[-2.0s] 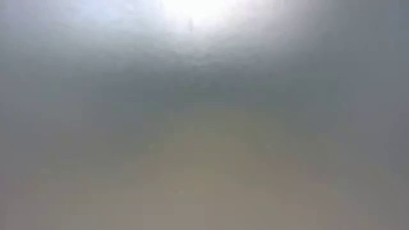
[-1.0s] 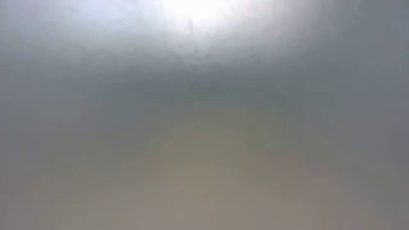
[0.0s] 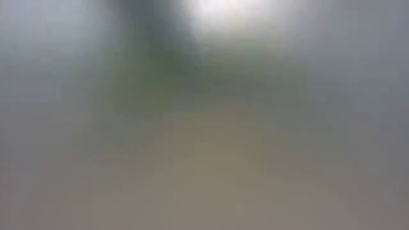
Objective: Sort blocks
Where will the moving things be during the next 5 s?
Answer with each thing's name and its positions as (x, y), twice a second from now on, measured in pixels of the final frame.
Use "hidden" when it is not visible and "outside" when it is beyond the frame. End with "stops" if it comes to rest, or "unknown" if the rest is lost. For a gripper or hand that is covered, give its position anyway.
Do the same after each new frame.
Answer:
green block: (182, 72) (176, 206) stops

